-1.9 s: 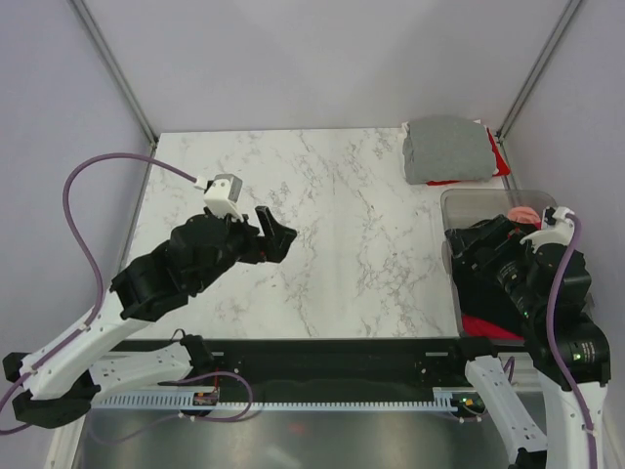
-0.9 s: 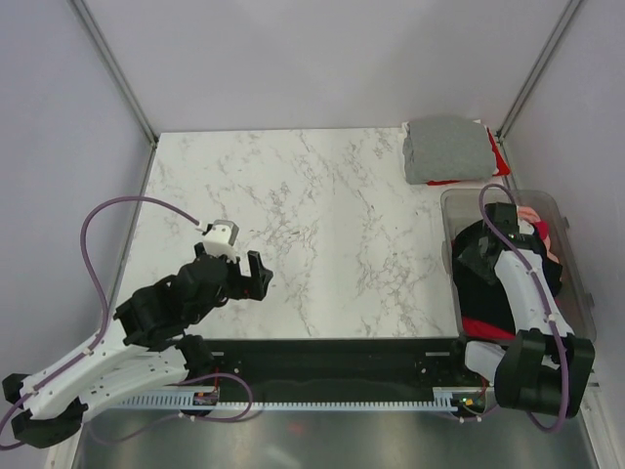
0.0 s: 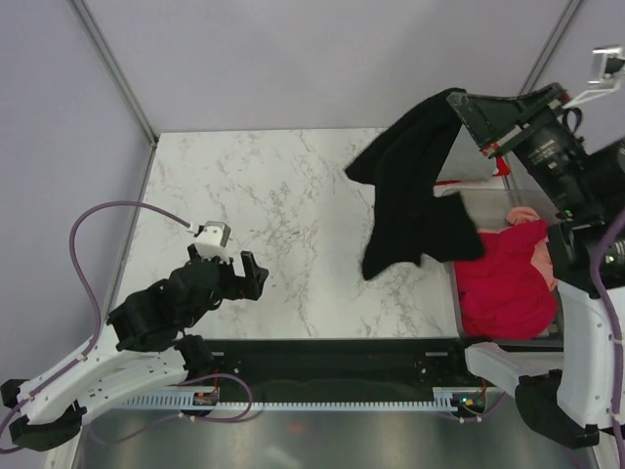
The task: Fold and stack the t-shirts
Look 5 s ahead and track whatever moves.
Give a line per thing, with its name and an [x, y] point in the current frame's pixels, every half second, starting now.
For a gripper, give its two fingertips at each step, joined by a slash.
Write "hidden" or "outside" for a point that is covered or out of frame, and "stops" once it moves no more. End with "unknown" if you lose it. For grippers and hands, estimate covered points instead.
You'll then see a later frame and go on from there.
black t-shirt: [415, 191] [311, 256] [307, 256] [305, 256] [314, 252] [300, 237] [270, 239] [287, 260] [309, 260] [311, 251] [311, 251]
robot's left gripper: [233, 265]/[266, 270] [228, 276]/[260, 275] [238, 318]/[264, 311] [262, 315]/[283, 309] [275, 250]/[275, 250] [233, 189]/[233, 189] [139, 136]/[139, 136] [189, 167]/[189, 167] [209, 193]/[217, 189] [187, 245]/[205, 231] [211, 286]/[222, 272]
robot's right gripper: [452, 95]/[452, 95] [405, 227]/[426, 241] [406, 255]/[424, 270] [401, 272]/[418, 285] [387, 289]/[396, 293] [399, 259]/[399, 259] [437, 247]/[437, 247] [443, 239]/[443, 239] [401, 186]/[417, 191] [390, 242]/[418, 251] [372, 275]/[398, 284]

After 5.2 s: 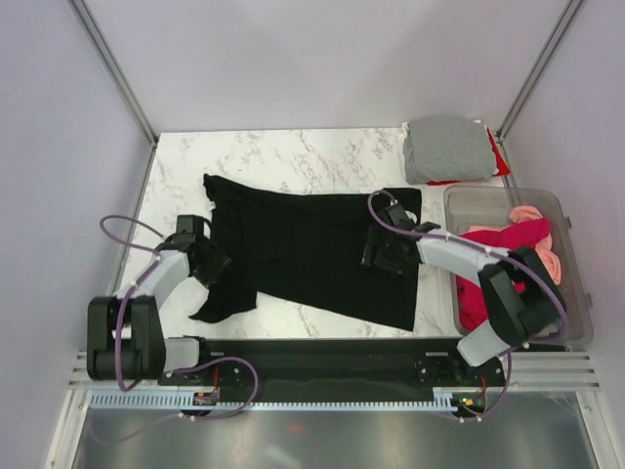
black t-shirt: [311, 251] [302, 223] [305, 221] [305, 221] [305, 221] [305, 221] [295, 220] [290, 228] [303, 253] [307, 274] [301, 262]
robot's left gripper: [220, 280]/[231, 268] [208, 242]/[215, 229] [183, 286]/[192, 265] [187, 295]/[195, 275] [190, 274]/[191, 272] [191, 268]/[191, 268] [187, 259]/[187, 259] [131, 179]/[131, 179] [98, 130]/[98, 130] [12, 215]/[12, 215] [92, 28]/[94, 27]
robot's right gripper: [364, 265]/[391, 273] [362, 219]/[388, 225] [381, 220]/[410, 228] [381, 256]/[409, 264] [388, 274]/[416, 281] [389, 272]/[405, 276] [399, 279]/[399, 279] [434, 176]/[434, 176] [522, 154]/[522, 154] [611, 230]/[611, 230] [482, 81]/[482, 81]

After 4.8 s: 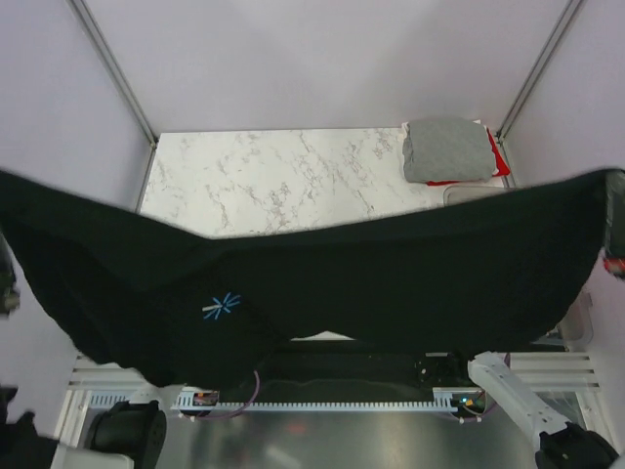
black t-shirt: [303, 283] [300, 225] [311, 196] [312, 197] [311, 197] [302, 203] [295, 207] [295, 209] [296, 213] [296, 219] [297, 225]
robot's left gripper: outside [202, 141]/[221, 122] [198, 192]/[223, 174] [229, 279]/[252, 264] [258, 264]/[258, 264] [203, 248]/[203, 248] [214, 267]/[214, 267] [217, 265]/[217, 265] [218, 264]/[218, 264] [206, 257]/[206, 257] [215, 276]/[215, 276]
robot's right gripper: [613, 162]/[613, 162] [396, 165]/[423, 173] [396, 188]/[423, 199] [399, 226]/[422, 236] [405, 239]/[426, 250] [405, 235]/[425, 249] [377, 275]/[399, 285] [381, 289]/[391, 294] [407, 279]/[407, 279] [441, 277]/[441, 277] [405, 293]/[424, 303]

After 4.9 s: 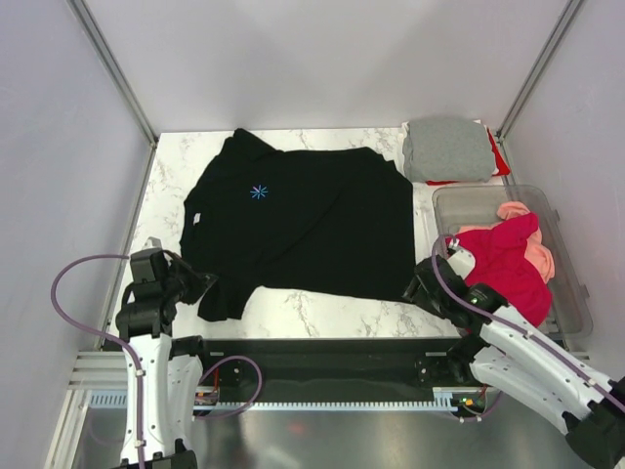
black t-shirt: [297, 225] [297, 225] [297, 225] [299, 226] [297, 208] [298, 202] stops
robot's left gripper: [215, 276]/[215, 276] [215, 275]/[215, 275] [214, 274]/[214, 274] [214, 273]/[214, 273] [210, 238]/[210, 238] [215, 192]/[215, 192] [217, 179]/[235, 162] [189, 253]/[202, 230] [192, 251]/[201, 228] [194, 253]/[202, 232] [192, 240]/[196, 229]
robot's right gripper: [405, 291]/[425, 302] [404, 297]/[418, 304] [413, 297]/[413, 297] [422, 281]/[422, 281] [425, 248]/[425, 248] [423, 221]/[423, 221] [402, 187]/[424, 199] [403, 237]/[425, 250] [400, 242]/[421, 255] [406, 237]/[418, 245] [412, 238]/[412, 238]

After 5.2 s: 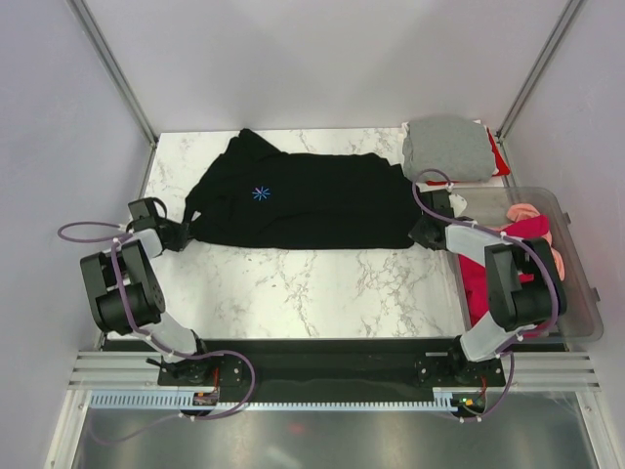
black t-shirt: [300, 198] [299, 194] [293, 188] [298, 207] [292, 202] [301, 241] stops
robot's left gripper: [192, 235]/[192, 234] [181, 195]/[181, 195] [176, 241]/[176, 241] [182, 253]/[182, 253] [167, 226]/[167, 226] [181, 283]/[181, 282] [173, 249]/[185, 220] [207, 168]/[223, 151] [246, 159]/[262, 147] [242, 166]/[255, 156] [257, 162]/[257, 162]
robot's right gripper: [416, 238]/[416, 238] [414, 211]/[414, 211] [423, 234]/[423, 234] [425, 252]/[425, 252] [432, 216]/[432, 216] [423, 273]/[423, 273] [410, 249]/[434, 266] [386, 243]/[412, 255] [385, 252]/[411, 263] [386, 250]/[412, 261] [388, 237]/[416, 248]

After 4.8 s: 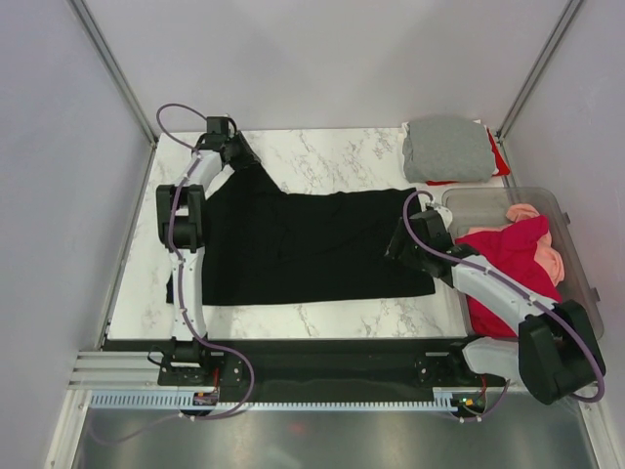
black t-shirt: [301, 245] [301, 245] [301, 242] [301, 241] [301, 241] [299, 239] [298, 249] [298, 256] [299, 258] [298, 255] [294, 242]
robot's left gripper: [255, 163]/[259, 161] [253, 164]/[253, 164] [246, 163]/[246, 163] [248, 163]/[248, 163] [248, 163]/[248, 163] [234, 154]/[234, 154] [222, 200]/[222, 200] [215, 238]/[215, 238] [213, 281]/[232, 258] [217, 268]/[235, 246] [224, 242]/[240, 222]
robot's right gripper: [388, 250]/[415, 260] [392, 191]/[417, 201] [405, 184]/[423, 191] [411, 183]/[426, 190] [414, 184]/[414, 184] [413, 193]/[413, 193] [416, 200]/[416, 200] [421, 218]/[421, 218] [415, 223]/[438, 235] [377, 221]/[401, 227] [365, 239]/[388, 246]

